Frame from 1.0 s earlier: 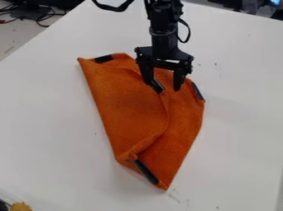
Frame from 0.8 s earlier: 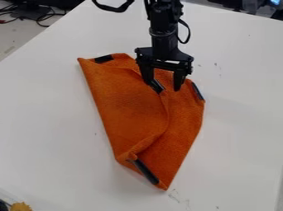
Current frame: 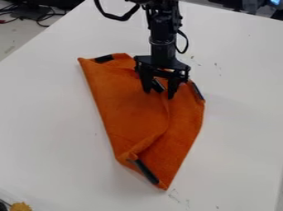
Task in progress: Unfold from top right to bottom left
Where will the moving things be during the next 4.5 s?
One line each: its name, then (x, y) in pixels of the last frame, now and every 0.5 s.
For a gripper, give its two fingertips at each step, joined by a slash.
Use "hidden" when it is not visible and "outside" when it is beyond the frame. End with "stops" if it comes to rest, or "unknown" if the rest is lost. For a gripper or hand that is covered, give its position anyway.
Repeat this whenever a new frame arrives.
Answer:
orange cloth with black tape: (145, 114) (148, 110) (148, 110) (148, 109) (147, 111) (133, 114) (124, 122) (115, 128) (110, 128) (106, 128)
black robot gripper: (147, 93)/(170, 99) (155, 94)/(163, 96) (155, 92)/(160, 93) (139, 77)/(145, 79) (92, 85)/(99, 87) (55, 104)/(62, 105) (32, 128)/(38, 129) (19, 136)/(29, 136) (8, 128)/(24, 129) (0, 121)/(21, 123)

